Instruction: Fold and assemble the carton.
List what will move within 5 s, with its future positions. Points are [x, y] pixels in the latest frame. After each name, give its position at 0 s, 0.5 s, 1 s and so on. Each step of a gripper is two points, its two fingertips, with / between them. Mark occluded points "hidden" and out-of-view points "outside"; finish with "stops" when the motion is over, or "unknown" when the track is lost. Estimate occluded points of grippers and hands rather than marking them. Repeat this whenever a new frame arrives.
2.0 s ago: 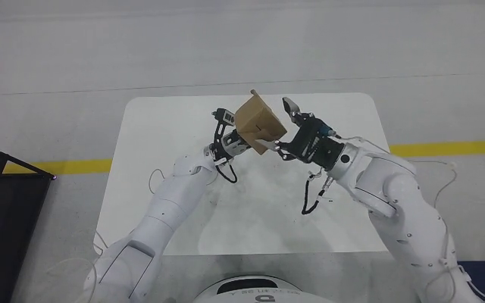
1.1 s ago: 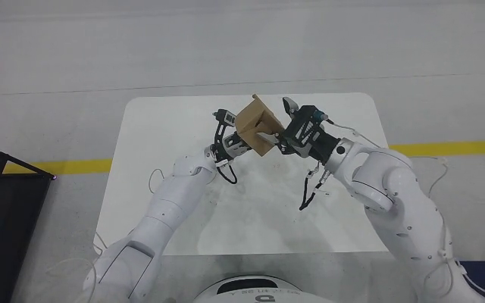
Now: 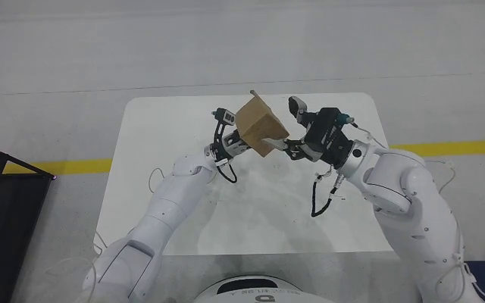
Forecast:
brown cardboard carton: [261, 126] [265, 139] [263, 154] [255, 164] [255, 164] [258, 161] [264, 154] stops
robot's left gripper: [267, 125]/[267, 125] [253, 116]/[253, 116] [248, 139]/[263, 150] [185, 134]/[206, 157] stops
robot's right gripper: [262, 143]/[289, 99] [297, 113]/[324, 84] [304, 115]/[338, 82] [291, 129]/[320, 98] [286, 145]/[315, 115] [264, 164]/[292, 139] [274, 134]/[306, 116] [268, 133]/[294, 118] [285, 137]/[305, 123] [289, 143]/[312, 141] [280, 148]/[302, 144]

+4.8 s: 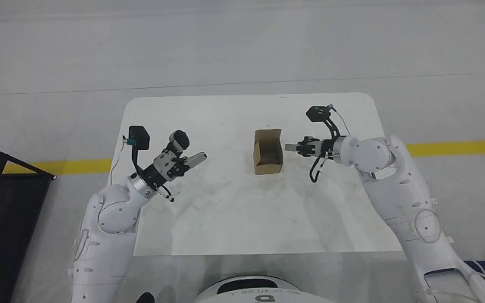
brown cardboard carton: [268, 154] [268, 154] [268, 155] [265, 156] [264, 158] [263, 158] [263, 158] [264, 158] [255, 159] [250, 159] [249, 159]
robot's left gripper: [185, 134]/[206, 157] [185, 134]/[206, 157] [185, 134]/[206, 157] [185, 134]/[206, 157] [185, 149]/[220, 170] [196, 142]/[233, 160] [210, 156]/[247, 173] [220, 148]/[257, 161] [240, 148]/[251, 153] [229, 145]/[249, 152] [195, 135]/[232, 139]
robot's right gripper: [283, 147]/[304, 144] [276, 152]/[298, 147] [277, 154]/[279, 153] [271, 152]/[283, 149] [286, 152]/[298, 150] [285, 158]/[305, 152] [275, 164]/[291, 160] [264, 161]/[279, 159] [269, 155]/[282, 155] [271, 155]/[284, 152] [269, 167]/[285, 152]

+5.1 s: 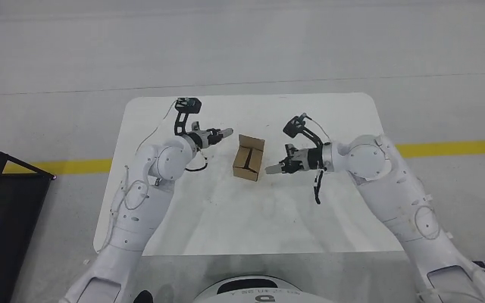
robot's left gripper: [197, 128]/[234, 131] [211, 113]/[246, 116] [210, 119]/[245, 124] [218, 125]/[252, 136] [221, 129]/[253, 148] [222, 127]/[255, 147] [222, 130]/[254, 151] [221, 133]/[253, 153] [224, 134]/[254, 154] [227, 137]/[255, 158] [227, 138]/[255, 158]
robot's right gripper: [265, 172]/[283, 153] [256, 182]/[279, 156] [257, 168]/[283, 145] [273, 154]/[300, 137] [275, 163]/[300, 144] [265, 175]/[289, 152] [260, 173]/[284, 150] [257, 173]/[278, 153] [255, 172]/[273, 155] [255, 175]/[272, 157] [252, 178]/[272, 156]

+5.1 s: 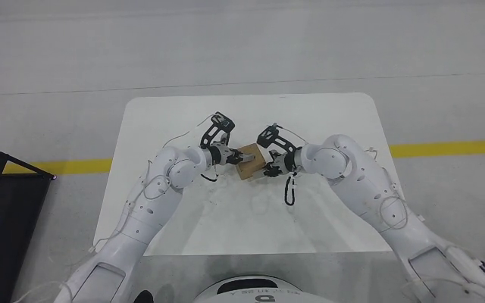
brown cardboard carton: [250, 161] [249, 161] [248, 160] [246, 159] [245, 158] [242, 158] [238, 157] [236, 151] [256, 157] [264, 160] [264, 161]
robot's left gripper: [227, 138]/[255, 158] [228, 139]/[256, 161] [218, 131]/[245, 150] [201, 128]/[227, 140] [183, 133]/[208, 142] [191, 136]/[215, 147] [197, 138]/[221, 150] [207, 137]/[230, 151] stops
robot's right gripper: [252, 177]/[272, 157] [254, 169]/[266, 158] [258, 169]/[280, 147] [255, 170]/[275, 135] [249, 165]/[259, 136] [245, 171]/[254, 135] [242, 151]/[243, 146] [250, 145]/[250, 144] [265, 155]/[269, 151] [262, 151]/[275, 142] [260, 150]/[276, 140]

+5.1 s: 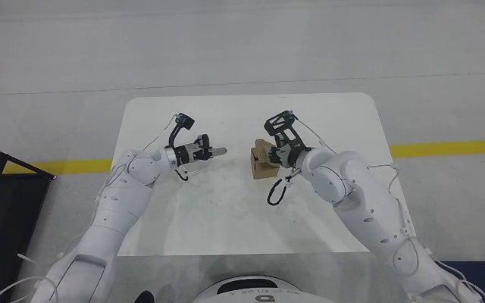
robot's left gripper: [208, 140]/[227, 151] [207, 141]/[225, 152] [207, 141]/[225, 151] [206, 142]/[224, 152] [207, 143]/[225, 157] [214, 147]/[234, 167] [221, 144]/[242, 165] [224, 142]/[247, 162] stops
robot's right gripper: [260, 149]/[277, 140] [251, 157]/[285, 140] [266, 148]/[267, 148] [243, 160]/[268, 144] [271, 153]/[295, 144] [264, 158]/[286, 149] [263, 160]/[282, 152] [261, 161]/[279, 154] [259, 161]/[279, 153] [259, 163]/[275, 156] [260, 161]/[273, 155]

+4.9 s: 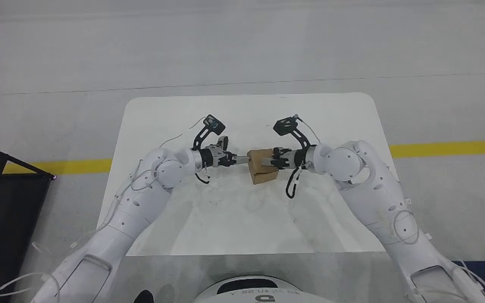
robot's left gripper: [227, 141]/[250, 161] [228, 142]/[252, 162] [227, 142]/[250, 161] [228, 142]/[251, 162] [224, 140]/[248, 159] [228, 140]/[254, 161] [225, 137]/[250, 157] [216, 136]/[239, 155] stops
robot's right gripper: [259, 162]/[275, 155] [261, 162]/[273, 157] [260, 163]/[273, 158] [261, 163]/[274, 158] [262, 163]/[276, 158] [261, 163]/[277, 157] [263, 155]/[278, 149] [264, 151]/[264, 151] stops

